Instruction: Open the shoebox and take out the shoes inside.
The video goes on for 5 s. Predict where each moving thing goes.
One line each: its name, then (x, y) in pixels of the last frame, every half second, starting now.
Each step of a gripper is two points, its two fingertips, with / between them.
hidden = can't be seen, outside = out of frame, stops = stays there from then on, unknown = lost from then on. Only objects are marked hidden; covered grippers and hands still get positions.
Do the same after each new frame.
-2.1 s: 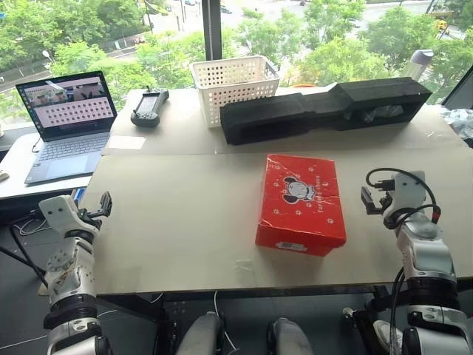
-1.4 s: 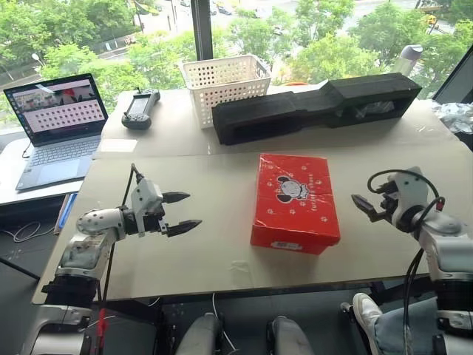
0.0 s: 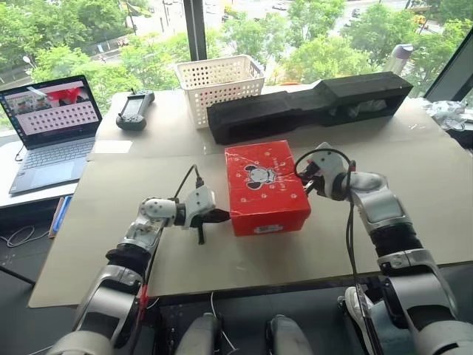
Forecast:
red shoebox with hinged lid: (266, 189) (259, 192) (259, 192) (259, 191) (258, 190) (252, 184) (241, 179) (228, 190) stops
left gripper: (231, 214)/(230, 217) (216, 214)/(214, 217) (191, 211)/(190, 214) (181, 231)/(181, 234) (189, 231)/(189, 234) (192, 230)/(191, 233) (192, 226)/(191, 229) (185, 216)/(184, 219) (181, 193)/(180, 196) (185, 184)/(185, 187) (190, 179)/(190, 182)
right gripper: (302, 193)/(299, 176) (296, 190)/(293, 184) (297, 196)/(297, 193) (296, 199)/(296, 195) (291, 188)/(291, 184) (261, 167)/(261, 164) (222, 140)/(222, 137) (244, 145)/(244, 143) (249, 168)/(255, 157) (244, 178)/(252, 155) (239, 187)/(247, 164)

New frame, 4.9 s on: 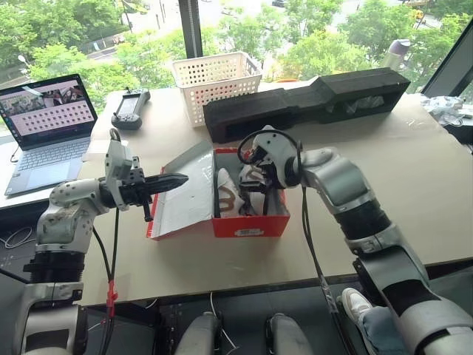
white sneaker: (254, 188) (254, 188) (257, 189) (258, 187) (257, 177) (259, 160) (312, 112) (334, 160) (339, 168) (342, 171) (343, 171)
left gripper: (188, 177)/(188, 180) (198, 188)/(197, 191) (199, 188)/(198, 191) (199, 189)/(198, 192) (198, 189)/(198, 192) (198, 189)/(197, 192) (199, 189)/(198, 192) (202, 190)/(201, 193) (201, 189)/(200, 192) (198, 186)/(197, 189) (196, 186)/(195, 189)
right gripper: (239, 186)/(248, 162) (239, 193)/(246, 172) (242, 189)/(246, 178) (245, 183)/(247, 177) (250, 167)/(251, 162) (256, 146)/(256, 142) (310, 100)/(311, 95) (335, 158)/(336, 154) (342, 163)/(346, 150) (353, 146)/(356, 139) (268, 143)/(273, 138)

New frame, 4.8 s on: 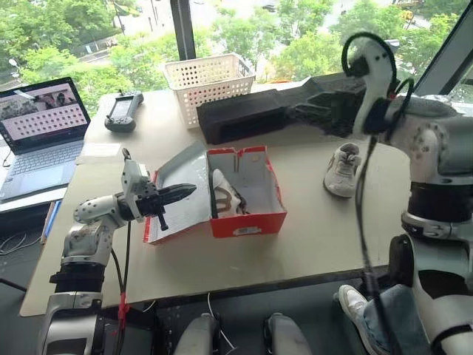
white sneaker: (229, 196) (229, 196) (228, 196) (227, 197) (236, 185) (252, 158) (339, 144) (385, 164) (381, 169) stops
right gripper: (287, 112)/(291, 108) (241, 188)/(246, 182) (228, 197)/(233, 191) (214, 206)/(220, 200) (224, 190)/(228, 190) (240, 156)/(242, 161) (326, 140)/(331, 141) (368, 164)/(378, 155) (354, 160)/(366, 144) (348, 132)/(356, 122) (341, 104)/(346, 99)

